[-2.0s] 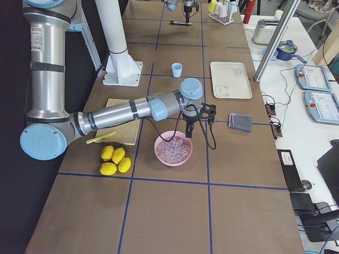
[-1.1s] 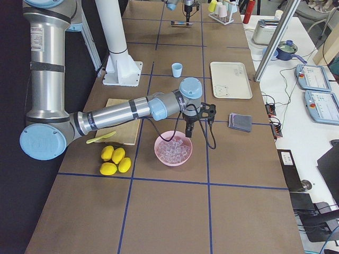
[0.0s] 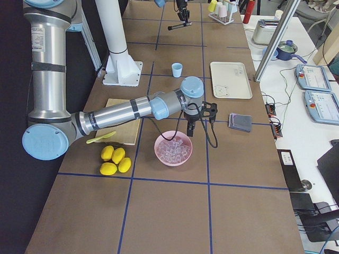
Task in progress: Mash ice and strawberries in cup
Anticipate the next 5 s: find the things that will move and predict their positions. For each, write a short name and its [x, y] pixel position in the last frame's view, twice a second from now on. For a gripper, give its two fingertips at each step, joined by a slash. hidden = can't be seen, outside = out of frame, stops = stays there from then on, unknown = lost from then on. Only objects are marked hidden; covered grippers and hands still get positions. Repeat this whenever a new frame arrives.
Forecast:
metal muddler with black tip: [180, 26] [181, 33] [183, 41] [184, 48] [182, 53] [181, 57] [181, 60] [183, 57] [186, 53] [189, 47] [194, 37]
robot's left gripper: [188, 25]/[186, 26] [191, 32]/[188, 32] [193, 40]/[190, 42] [190, 43]/[187, 44] [188, 48]/[185, 49] [188, 53]/[185, 54] [187, 56]/[184, 57] [185, 57]/[182, 59] [187, 53]/[184, 55] [197, 37]/[195, 39] [204, 30]/[202, 32]
robot's right gripper: [194, 119]/[191, 134] [193, 118]/[190, 133] [192, 120]/[189, 137] [191, 123]/[189, 140] [191, 124]/[189, 140] stops

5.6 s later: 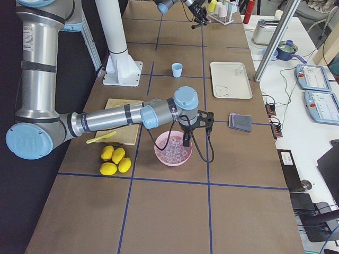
metal muddler with black tip: [201, 24] [193, 21] [185, 18] [182, 19] [180, 21] [179, 23] stops
robot's left gripper: [208, 21]/[206, 23] [199, 13]/[198, 15] [190, 15]/[190, 17] [188, 22]/[188, 23] [185, 24]/[185, 25] [184, 23]/[184, 25] [185, 23]/[185, 25] [186, 23]/[185, 25] [187, 19]/[186, 24] [190, 9]/[189, 13] outside
robot's right gripper: [190, 127]/[188, 143] [190, 128]/[188, 145] [190, 128]/[188, 145] [190, 128]/[188, 145] [190, 128]/[188, 145] [190, 128]/[188, 145] [190, 128]/[188, 145] [190, 128]/[187, 145] [190, 127]/[188, 144] [189, 133]/[187, 150] [181, 150]/[181, 168]

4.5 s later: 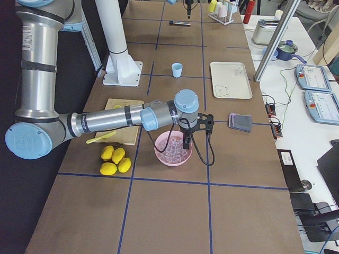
robot's left gripper: [190, 9]/[189, 14] outside outside stops
robot's right gripper: [189, 132]/[187, 149] [181, 149]/[181, 168] [177, 154]/[177, 173] [179, 153]/[180, 172] [182, 152]/[183, 171] [183, 145]/[184, 164] stops

